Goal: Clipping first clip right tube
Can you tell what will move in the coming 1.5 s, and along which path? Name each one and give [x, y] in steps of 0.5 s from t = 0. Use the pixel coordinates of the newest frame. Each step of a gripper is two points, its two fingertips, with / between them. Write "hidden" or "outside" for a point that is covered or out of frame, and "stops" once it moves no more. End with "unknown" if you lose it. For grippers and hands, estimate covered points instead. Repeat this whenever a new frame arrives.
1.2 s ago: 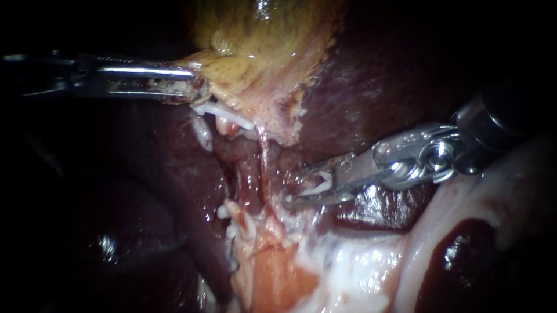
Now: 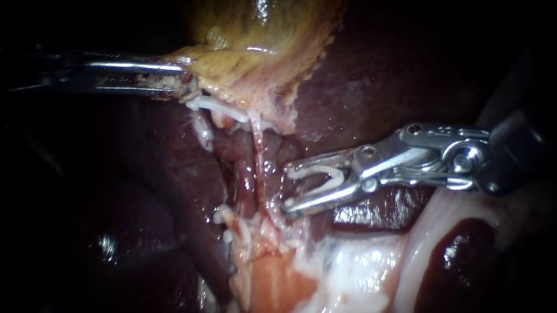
white plastic clip: [316, 185] [280, 210] [262, 232] [259, 234]
thin pink artery: [260, 172] [260, 172] [255, 179] [251, 181]
right gripper: [288, 169]/[284, 211] [252, 196]/[249, 239] [230, 223]/[232, 263] [224, 226]/[226, 263]

